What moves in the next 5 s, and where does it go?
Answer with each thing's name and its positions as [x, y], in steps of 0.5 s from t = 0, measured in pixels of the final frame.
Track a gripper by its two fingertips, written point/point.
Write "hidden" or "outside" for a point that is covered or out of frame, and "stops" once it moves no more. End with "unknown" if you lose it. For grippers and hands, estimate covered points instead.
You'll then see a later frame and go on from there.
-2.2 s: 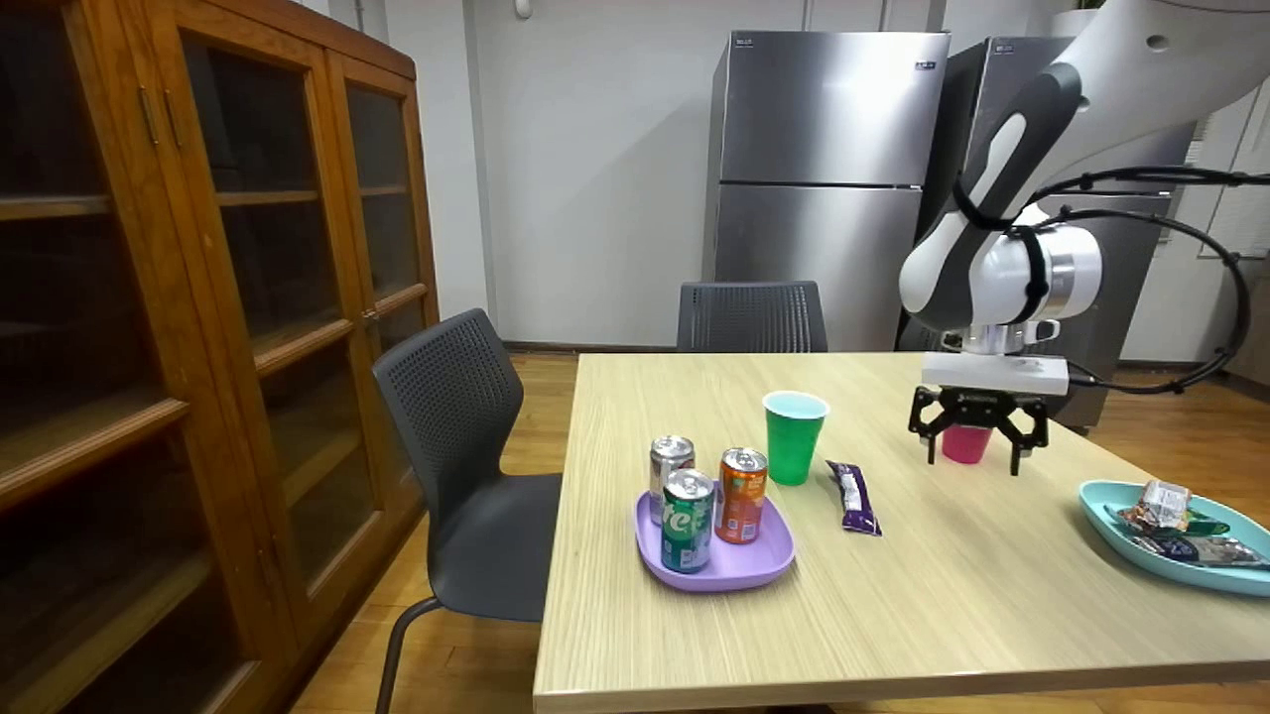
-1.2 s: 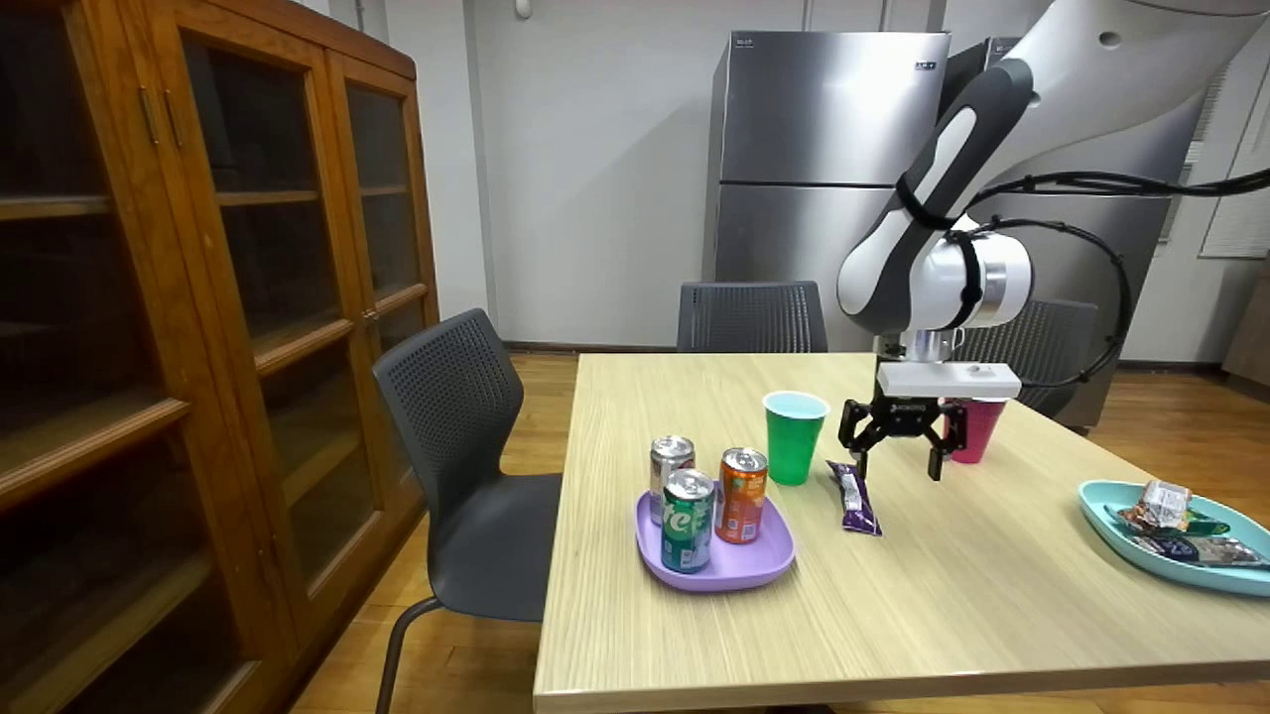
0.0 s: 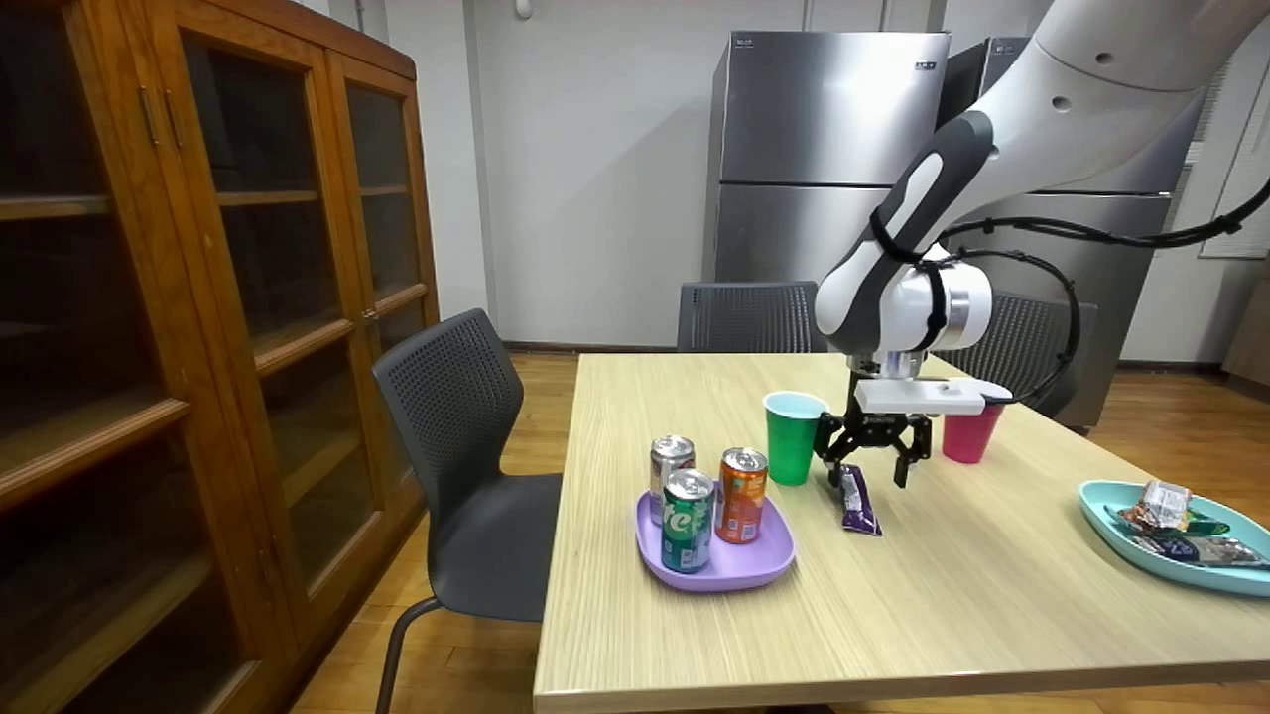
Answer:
purple snack bar: [853, 498] [861, 499] [868, 500] [899, 482] [933, 462] [990, 458] [1053, 464] [1122, 478] [1174, 491] [1193, 499] [1211, 508]
gripper: [896, 484]/[837, 486] [881, 489]/[837, 491] [863, 493]/[851, 494] [880, 476]/[869, 476] [923, 452]/[912, 452] [987, 449]/[974, 448] [1056, 458]/[1041, 457] [1138, 474]/[1121, 471] [1211, 491]/[1192, 487] [1243, 502]/[1223, 497] [1255, 511]/[1235, 505]

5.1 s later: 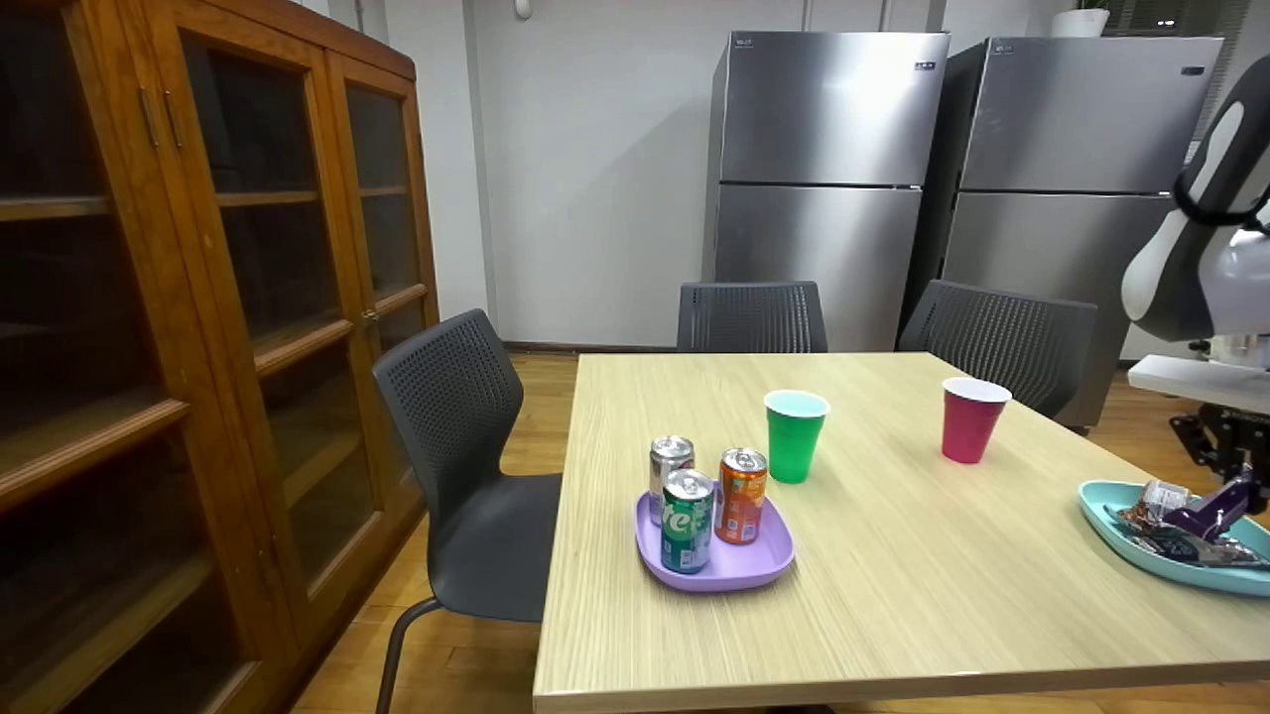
purple snack bar: [1216, 510] [1226, 510] [1221, 516] [1250, 549] stops
gripper: [1256, 511]/[1236, 505] [1265, 512]/[1246, 506] [1257, 514]/[1232, 507] outside/[1208, 497] outside/[1190, 488] [1251, 501]/[1151, 477] [1210, 476]/[1111, 465] [1157, 463]/[1065, 463] [1122, 457]/[1033, 462] [1101, 452]/[1015, 460] [1099, 454]/[1012, 463]

